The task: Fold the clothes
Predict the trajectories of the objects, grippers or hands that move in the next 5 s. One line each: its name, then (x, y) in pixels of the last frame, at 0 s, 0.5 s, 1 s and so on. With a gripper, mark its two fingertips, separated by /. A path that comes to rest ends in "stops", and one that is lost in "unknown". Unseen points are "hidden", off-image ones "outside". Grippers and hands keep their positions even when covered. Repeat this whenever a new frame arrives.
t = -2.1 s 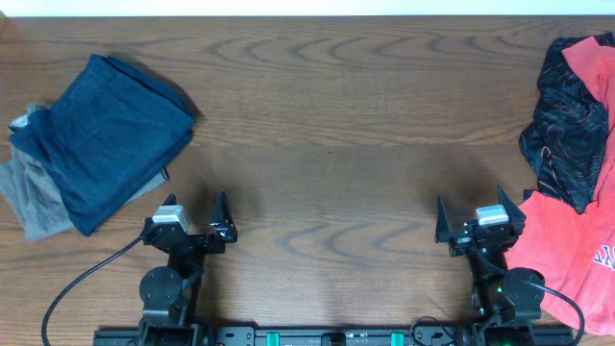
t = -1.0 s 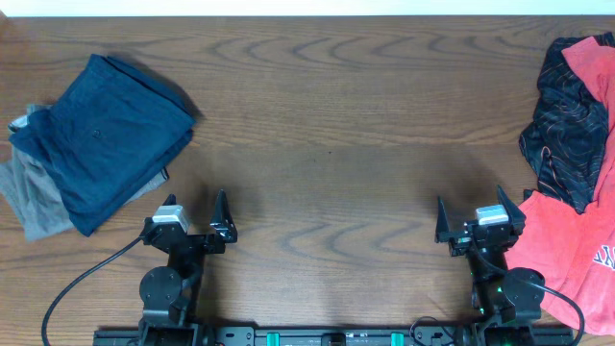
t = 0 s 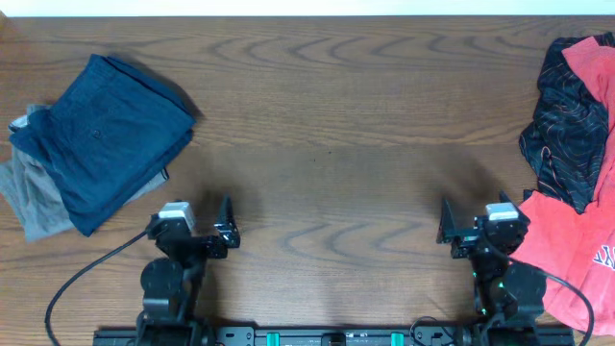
red soccer T-shirt: (582, 213) (582, 213) (582, 213) (582, 213) (580, 213) (576, 211) (577, 197) (579, 165) (548, 161) (508, 171) (489, 176)
black patterned jersey: (567, 175) (567, 175) (567, 175) (567, 175) (566, 175) (565, 175) (564, 177) (563, 179) (553, 181) (541, 184) (536, 186)
robot's left gripper: (183, 203)/(229, 200) (182, 201)/(229, 195) (188, 206)/(234, 199) (188, 206)/(234, 199) (188, 204)/(234, 197) (188, 203)/(234, 197) (188, 203)/(234, 196) (188, 203)/(234, 196) (188, 202)/(234, 196) (188, 201)/(234, 194) (204, 190)/(247, 184)
robot's right gripper: (446, 198)/(499, 194) (461, 202)/(515, 207) (472, 223)/(521, 239) (499, 240)/(523, 251) (484, 219)/(520, 239) (480, 223)/(499, 233) (497, 235)/(497, 235) (550, 172)/(550, 172) (463, 135)/(463, 135) (332, 136)/(337, 128) (393, 139)/(413, 136)

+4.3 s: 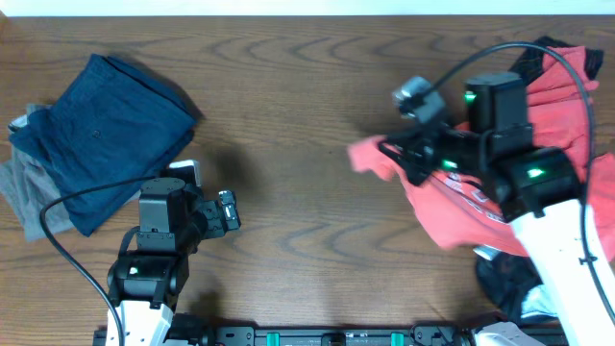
red soccer T-shirt: (515, 169) (497, 174) (478, 180) (468, 183) (471, 183) (500, 140) (450, 154) (450, 154) (450, 154) (452, 155) (444, 139)
black patterned jersey: (543, 183) (538, 185) (533, 187) (529, 188) (529, 188) (526, 192) (523, 194) (523, 194) (523, 194) (523, 194) (514, 197)
robot's left gripper: (188, 202)/(234, 195) (189, 197)/(235, 190) (254, 197)/(292, 193) (337, 210)/(371, 212) (379, 197)/(382, 197) (400, 68)/(401, 69) (308, 22)/(309, 22) (303, 124)/(341, 117) (330, 169)/(366, 165) (369, 154)/(388, 155) (365, 114)/(366, 114)
robot's right gripper: (374, 139)/(377, 137) (343, 152)/(357, 144) (458, 151)/(496, 159) (476, 163)/(514, 175) (479, 169)/(511, 178) (479, 176)/(501, 182) (466, 187)/(487, 194) (461, 189)/(488, 198) (461, 192)/(488, 201) stops

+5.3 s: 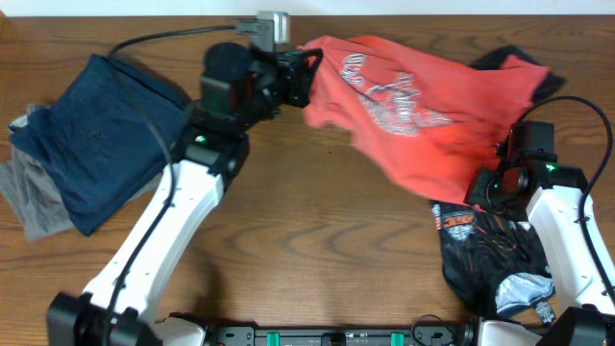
red soccer T-shirt: (428, 112) (361, 116) (312, 121) (313, 129) (315, 137) (315, 144) (313, 148) (312, 149) (317, 147) stops
black patterned jersey: (500, 202) (470, 197) (455, 197) (480, 205) (505, 214) (524, 221) (523, 221) (528, 227) (537, 234) (545, 239) (546, 240)
robot's left gripper: (315, 48)/(316, 48) (215, 28)/(216, 28) (199, 31)/(199, 31) (202, 44)/(203, 44) (206, 60)/(207, 59) (191, 60)/(192, 60) (193, 71)/(194, 71) (194, 77)/(195, 77) (213, 58)/(214, 58) (197, 40)/(230, 36) (236, 163)/(274, 150)
robot's right gripper: (469, 193)/(494, 203) (470, 188)/(476, 190) (416, 178)/(445, 179) (393, 164)/(426, 157) (501, 181)/(501, 181) (589, 213)/(591, 215) (490, 149)/(497, 151) (477, 160)/(482, 161) (571, 193)/(583, 203) (524, 133)/(542, 144) (454, 136)/(474, 139)

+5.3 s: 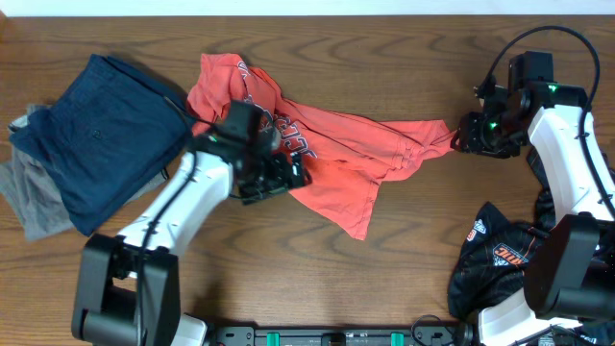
red soccer T-shirt: (313, 143) (313, 143) (307, 148) (294, 158) (298, 158) (303, 157) (308, 157) (310, 162) (309, 162) (308, 161) (306, 152)
robot's left gripper: (275, 191)/(312, 180) (295, 201)/(333, 192) (312, 185)/(312, 185) (254, 216)/(255, 215) (197, 229)/(198, 229) (192, 229)/(193, 229) (193, 229)/(194, 229) (193, 225)/(194, 224) (193, 223)/(194, 222) (193, 223)/(194, 222) (192, 192)/(193, 192)
robot's right gripper: (453, 144)/(473, 147) (453, 145)/(473, 149) (453, 146)/(472, 150) (448, 163)/(468, 165) (403, 154)/(427, 149) (386, 170)/(387, 170) (427, 64)/(436, 66) (454, 161)/(471, 166) (430, 194)/(448, 201) (442, 195)/(442, 195) (467, 150)/(467, 150)

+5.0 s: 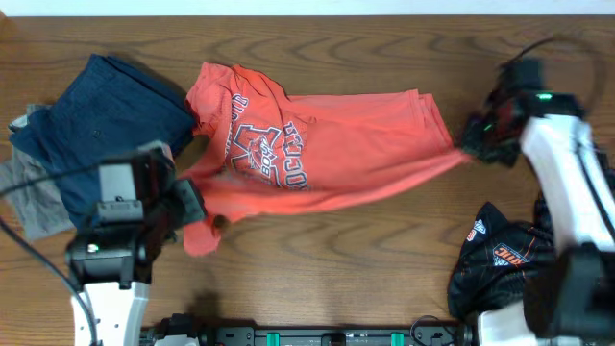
red soccer T-shirt: (306, 151) (325, 126) (343, 125) (354, 104) (347, 22) (352, 63) (358, 126) (359, 141) (357, 127) (357, 122) (357, 121)
robot's left gripper: (190, 187)/(191, 186) (148, 88)/(149, 88) (122, 66)/(123, 66) outside outside (217, 102)/(218, 102) (249, 235)/(250, 235) (243, 226)/(243, 226) (236, 152)/(237, 151) (234, 131)/(234, 130) (228, 140)/(248, 131)
robot's right gripper: (473, 143)/(473, 143) (551, 98)/(551, 98) outside (564, 3)/(564, 3) outside (565, 105)/(565, 105) (527, 203)/(527, 203) (531, 188)/(531, 188) (523, 151)/(523, 151) (524, 132)/(524, 132) (507, 129)/(523, 137)

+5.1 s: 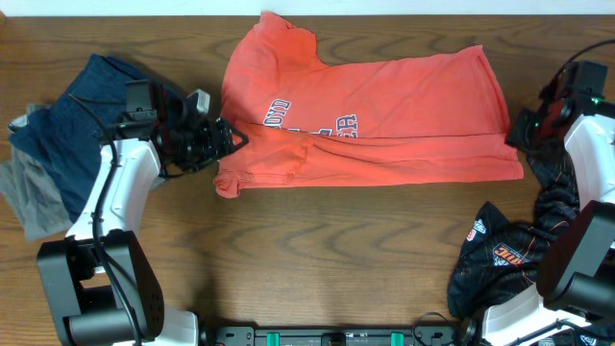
red soccer T-shirt: (357, 121) (357, 121) (357, 121) (357, 121) (352, 125) (343, 133) (339, 135) stops
robot's left gripper: (225, 152)/(247, 141) (217, 174)/(241, 164) (217, 195)/(242, 185) (218, 199)/(243, 189) (231, 194)/(239, 192) (211, 215)/(212, 214) (196, 223)/(207, 222) stops
robot's right gripper: (509, 140)/(526, 148) (503, 168)/(525, 177) (514, 176)/(514, 176) (510, 175)/(527, 184) (516, 180)/(516, 180) (533, 194)/(533, 194) (514, 187)/(524, 193) (496, 178)/(509, 187) (505, 159)/(520, 169) (486, 175)/(499, 183) (498, 190)/(498, 190)

